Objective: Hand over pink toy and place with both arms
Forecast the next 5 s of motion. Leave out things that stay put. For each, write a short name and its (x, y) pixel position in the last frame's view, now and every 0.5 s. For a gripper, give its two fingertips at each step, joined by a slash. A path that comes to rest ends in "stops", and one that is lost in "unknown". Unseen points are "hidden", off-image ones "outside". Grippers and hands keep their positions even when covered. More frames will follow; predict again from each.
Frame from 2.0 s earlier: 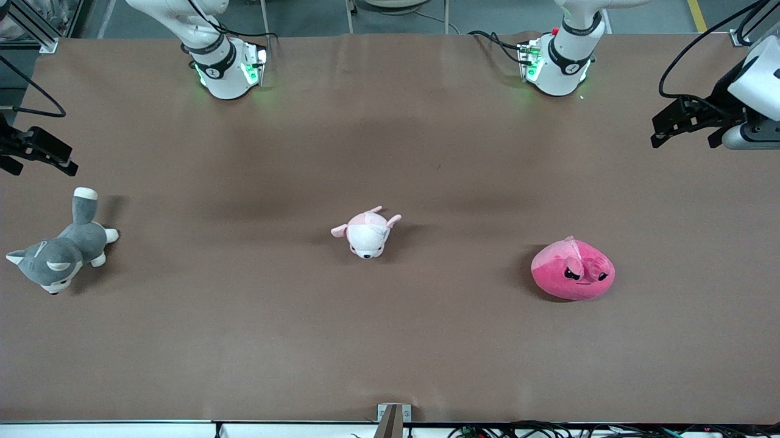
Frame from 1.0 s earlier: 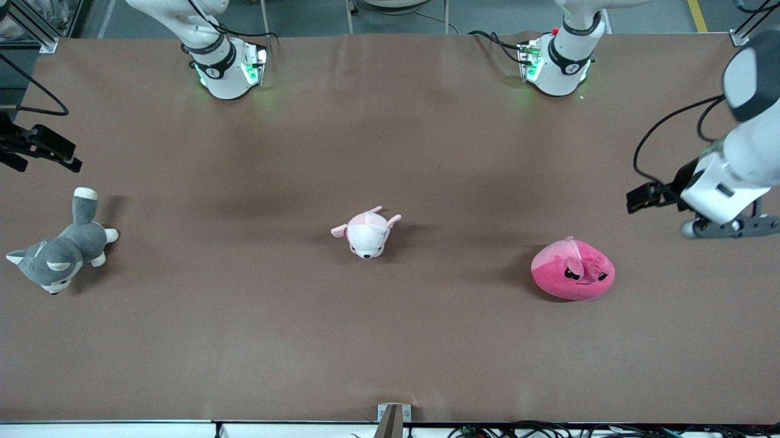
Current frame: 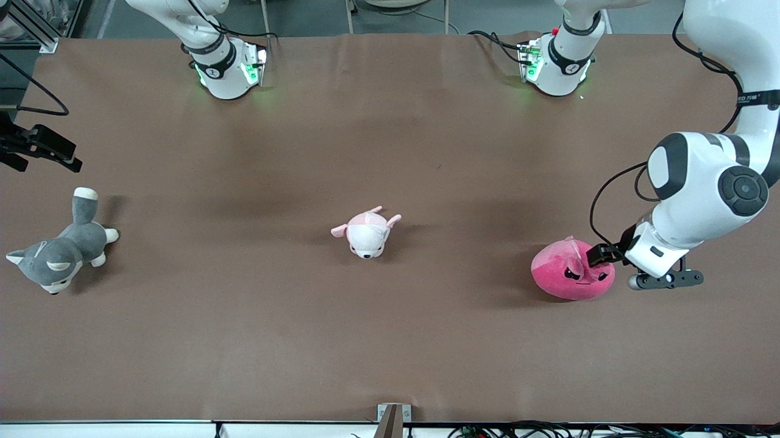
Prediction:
round bright pink plush toy: (573, 269) (564, 267) (556, 265) (533, 257) (466, 230) (403, 208) (364, 194) (352, 187) (351, 186) (352, 186) (322, 197)
robot's left gripper: (592, 265)/(624, 262) (594, 269)/(611, 267) (597, 270)/(601, 270) (559, 253)/(563, 252) (480, 216)/(484, 214) (415, 185)/(419, 184) (368, 175)/(372, 173) (358, 167)/(361, 165) (356, 166)/(360, 165) (356, 166)/(360, 165) (359, 178)/(384, 168)
robot's right gripper: (27, 167)/(78, 168) (50, 169)/(96, 167) (112, 174)/(147, 164) (189, 168)/(220, 156) (244, 153)/(271, 141) (270, 153)/(299, 142) (301, 158)/(330, 149) (308, 168)/(338, 160) (314, 171)/(339, 165) (326, 170)/(330, 169) (324, 166)/(328, 165)

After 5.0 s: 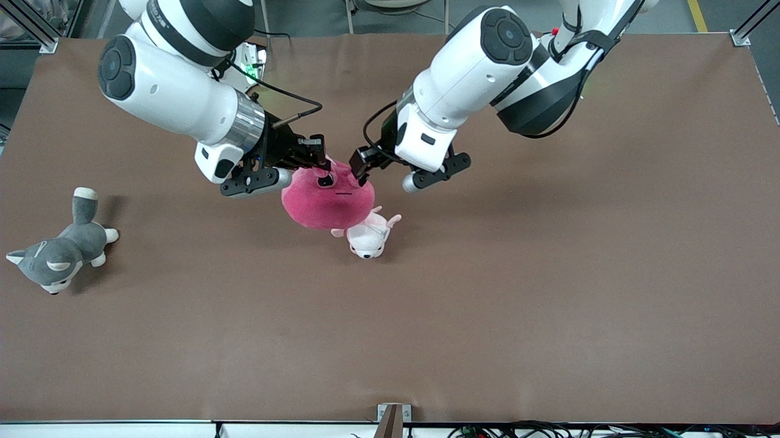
round bright pink plush toy: (328, 196) (249, 219) (201, 236) (202, 238) (217, 238) (216, 239) (214, 242) stops
robot's left gripper: (356, 176)/(379, 167) (461, 218)/(500, 202) (563, 222)/(605, 207) (631, 196)/(682, 189) (641, 156)/(693, 151) (634, 153)/(684, 148) (634, 151)/(684, 147) stops
robot's right gripper: (325, 167)/(329, 166) (246, 191)/(249, 190) (176, 219)/(180, 219) (180, 229)/(183, 229) (187, 232)/(189, 232) (188, 233)/(189, 234) (176, 243)/(185, 245) (102, 240)/(130, 240) (29, 209)/(78, 206) (7, 181)/(61, 180) (27, 168)/(77, 168)

